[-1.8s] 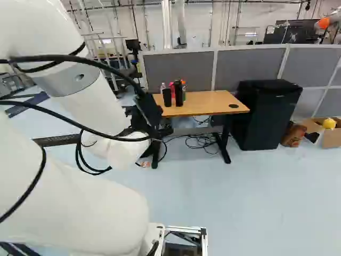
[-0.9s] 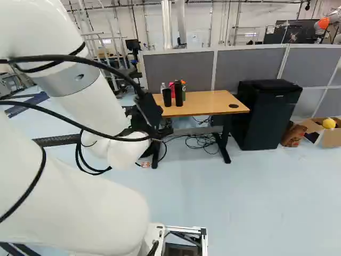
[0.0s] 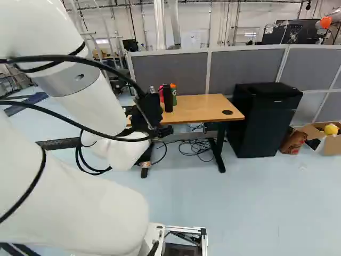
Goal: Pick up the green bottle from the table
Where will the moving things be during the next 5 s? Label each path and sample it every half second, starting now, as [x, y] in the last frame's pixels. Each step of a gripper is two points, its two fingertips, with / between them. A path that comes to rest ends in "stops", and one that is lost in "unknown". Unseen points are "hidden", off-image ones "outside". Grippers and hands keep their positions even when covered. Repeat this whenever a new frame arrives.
green bottle with orange cap: [173, 95] [165, 98] hidden hidden hidden [127, 117] [127, 117] [127, 117] hidden hidden hidden
black robot gripper: [143, 128]/[170, 127] [143, 128]/[170, 127] [143, 128]/[170, 127] [143, 128]/[170, 127] [143, 128]/[171, 127] [143, 127]/[171, 126] [145, 125]/[172, 124] [148, 122]/[173, 120] [149, 119]/[171, 116] [144, 117]/[161, 111] [138, 120]/[150, 109]

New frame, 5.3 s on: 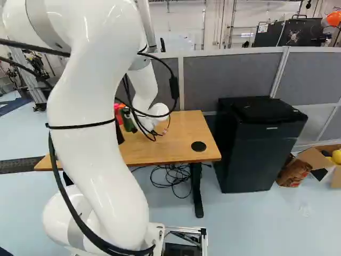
green bottle with orange cap: [127, 117] [127, 117] [127, 117] [127, 117] [127, 116] [127, 113] [128, 108] [129, 103] [132, 98] [135, 95] [136, 94]
black robot gripper: [135, 123]/[144, 109] [127, 127]/[132, 112] [121, 124]/[128, 109] [121, 120]/[128, 110] [122, 117]/[127, 110] [122, 114]/[127, 107] [123, 109]/[128, 103] [125, 105]/[130, 98] [127, 99]/[133, 93] [129, 96]/[136, 90] [130, 95]/[137, 89]

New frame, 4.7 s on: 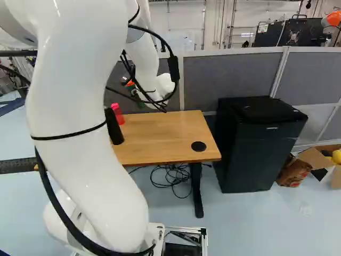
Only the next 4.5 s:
green bottle with orange cap: [136, 94] [136, 94] [135, 95] hidden hidden hidden [149, 109] [151, 117] [153, 124] [154, 127]
black robot gripper: [131, 95]/[137, 89] [130, 95]/[137, 90] [130, 96]/[137, 90] [129, 97]/[139, 92] [132, 99]/[143, 95] [136, 103]/[149, 101] [142, 109]/[155, 108] [144, 117]/[158, 116] [146, 124]/[161, 122] [147, 126]/[162, 125]

